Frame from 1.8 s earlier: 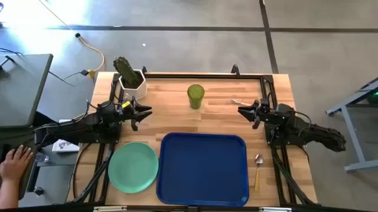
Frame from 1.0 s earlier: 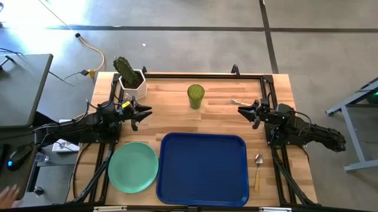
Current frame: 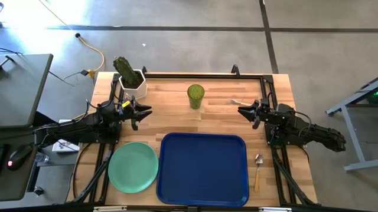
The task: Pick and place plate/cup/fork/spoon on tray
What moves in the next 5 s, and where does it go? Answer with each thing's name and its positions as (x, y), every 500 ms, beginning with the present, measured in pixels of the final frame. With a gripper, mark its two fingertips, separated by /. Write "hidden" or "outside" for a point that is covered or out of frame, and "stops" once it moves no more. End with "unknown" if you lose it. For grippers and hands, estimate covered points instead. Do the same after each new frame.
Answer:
robot's left gripper: (152, 108)/(152, 112) (152, 108)/(152, 112) (152, 108)/(152, 112) (152, 108)/(152, 112) (152, 108)/(152, 112) (151, 107)/(152, 109) (150, 103)/(150, 106) (143, 94)/(143, 99) (149, 84)/(151, 91) (172, 75)/(173, 83) (187, 70)/(188, 78)

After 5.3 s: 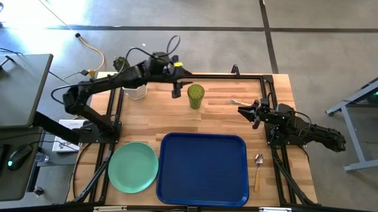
green translucent cup: (196, 96) (196, 96) (196, 96) (196, 96) (195, 96) (193, 93) (193, 97) (182, 105) (178, 120) (176, 132) (174, 139)
robot's left gripper: (192, 75)/(192, 83) (195, 89)/(195, 96) (195, 94)/(194, 101) (195, 98)/(194, 104) (194, 99)/(194, 103) (194, 100)/(194, 100) (194, 104)/(194, 105) (183, 110)/(184, 110) (178, 125)/(178, 125) (175, 138)/(175, 138) (172, 148)/(172, 148)

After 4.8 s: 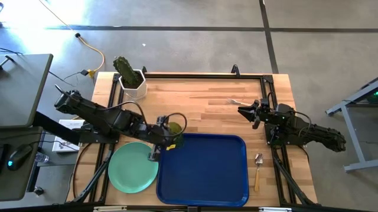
green translucent cup: (174, 135) (175, 143) stops
robot's left gripper: (173, 143)/(173, 144) (174, 153)/(174, 153) (175, 154)/(175, 154) (175, 153)/(174, 155) (176, 150)/(174, 155) (175, 145)/(173, 150) (178, 120)/(179, 125) (178, 92)/(180, 97) (177, 81)/(179, 85) (175, 72)/(178, 76) (162, 61)/(165, 66)
robot's right gripper: (238, 110)/(238, 108) (238, 110)/(238, 108) (238, 110)/(238, 108) (238, 110)/(238, 108) (238, 110)/(238, 108) (238, 110)/(238, 108) (238, 110)/(238, 108) (238, 110)/(238, 108) (243, 103)/(243, 101) (255, 86)/(256, 84) (245, 90)/(247, 88)

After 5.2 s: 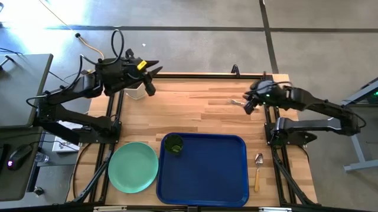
robot's right gripper: (242, 96)/(244, 94) (242, 102)/(244, 100) (243, 104)/(245, 102) (243, 107)/(244, 104) (242, 105)/(244, 102) (242, 106)/(244, 101) (244, 108)/(246, 103) (245, 107)/(245, 105) (245, 105)/(245, 105) (242, 103)/(242, 103) (238, 110)/(238, 110)

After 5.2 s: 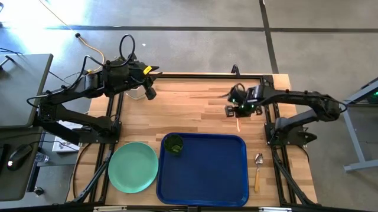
fork with peach handle: (237, 112) (237, 130) (233, 149) (229, 163) (228, 167) stops
robot's left gripper: (159, 68)/(162, 72) (159, 68)/(162, 72) (159, 67)/(162, 72) (158, 66)/(161, 71) (158, 66)/(161, 71) (158, 66)/(161, 71) (158, 66)/(161, 71) (158, 66)/(161, 71) (158, 66)/(161, 71) (156, 64)/(159, 69) (150, 64)/(153, 71)
robot's right gripper: (236, 117)/(236, 117) (236, 133)/(236, 133) (233, 151)/(233, 151) (228, 169)/(228, 169) (228, 170)/(228, 170) (229, 170)/(229, 170) (228, 171)/(231, 171) (227, 170)/(231, 171) (229, 168)/(232, 168) (222, 152)/(225, 151) (223, 133)/(226, 133)

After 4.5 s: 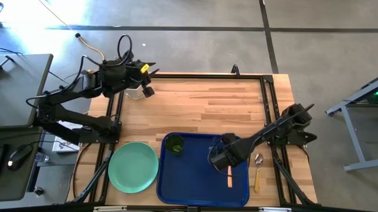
robot's left gripper: (156, 64)/(159, 69) (150, 64)/(153, 71) (151, 78)/(152, 86) (156, 99)/(158, 106) (161, 112)/(163, 117) (165, 123)/(168, 128) (167, 128)/(170, 133) (168, 131)/(171, 136) (170, 133)/(173, 138) (171, 134)/(172, 136) (171, 133)/(172, 133)
robot's right gripper: (222, 152)/(225, 151) (223, 133)/(226, 133) (219, 117)/(222, 115) (215, 112)/(218, 111) (212, 100)/(215, 98) (212, 96)/(215, 93) stops

